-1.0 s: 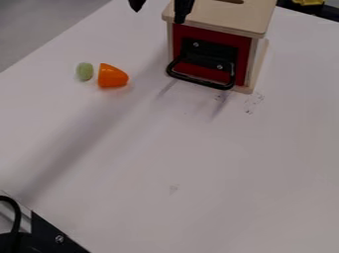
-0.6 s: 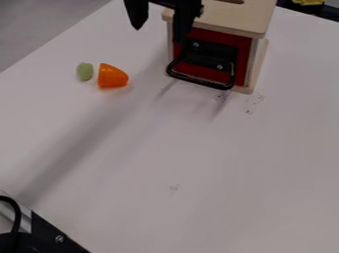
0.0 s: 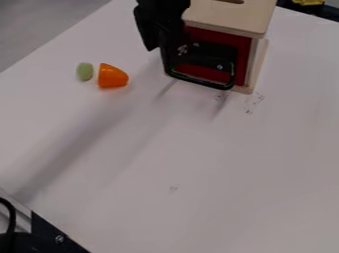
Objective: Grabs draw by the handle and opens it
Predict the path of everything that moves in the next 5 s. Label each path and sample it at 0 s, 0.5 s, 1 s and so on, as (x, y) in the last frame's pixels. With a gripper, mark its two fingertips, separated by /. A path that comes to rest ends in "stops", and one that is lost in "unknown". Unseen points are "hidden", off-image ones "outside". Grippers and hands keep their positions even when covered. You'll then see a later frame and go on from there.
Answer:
red wooden drawer with black handle: (211, 53) (211, 53) (211, 53) (211, 53) (211, 53) (211, 54) (209, 58) (204, 68) (201, 74) (200, 78) (200, 80)
black robot gripper: (150, 50)/(171, 67) (170, 51)/(168, 71) (184, 58)/(177, 80) (194, 70)/(184, 94) (200, 78)/(190, 104) (200, 90)/(198, 98) (199, 97)/(196, 105) (192, 113)/(189, 121) (189, 122)/(186, 130) (188, 127)/(185, 136) (191, 126)/(186, 148)

